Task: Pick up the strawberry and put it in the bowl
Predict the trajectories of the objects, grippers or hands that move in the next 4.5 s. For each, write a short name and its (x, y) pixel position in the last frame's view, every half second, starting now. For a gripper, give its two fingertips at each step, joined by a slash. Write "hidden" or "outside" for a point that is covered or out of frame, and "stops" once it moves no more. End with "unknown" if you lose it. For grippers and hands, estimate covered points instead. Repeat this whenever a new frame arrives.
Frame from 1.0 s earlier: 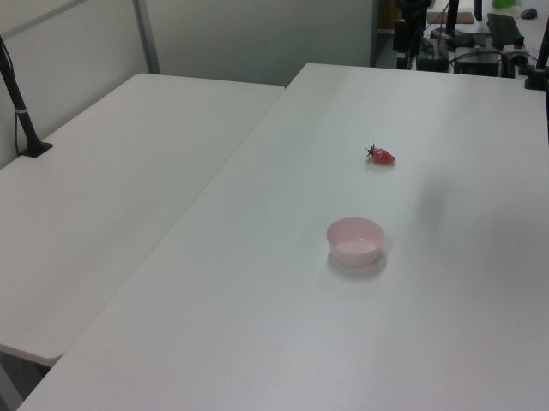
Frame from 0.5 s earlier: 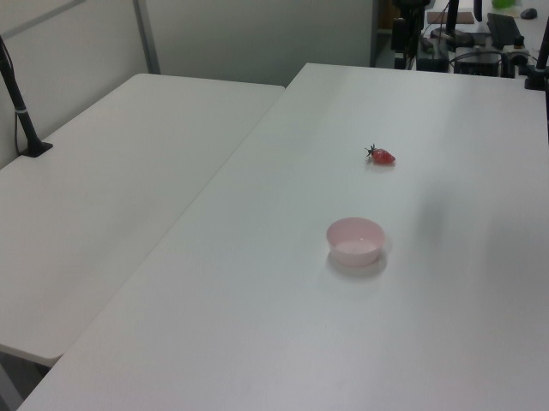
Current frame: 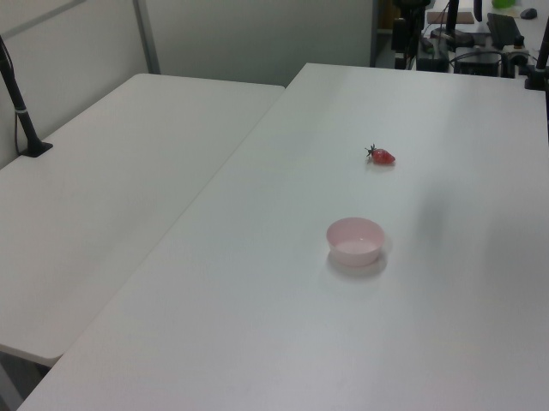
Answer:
red strawberry: (382, 157) (382, 157) (382, 157) (382, 157) (382, 157) (376, 152) (362, 145) (357, 180) (356, 229) (352, 246)
gripper: (412, 56)/(401, 70) (397, 74)/(387, 89) (381, 110)/(373, 127) (387, 137)/(380, 155) (385, 154)/(380, 169) (381, 156)/(378, 164) (359, 144)/(358, 153) (356, 182)/(357, 193) (361, 220)/(361, 242) (371, 137)/(361, 160)

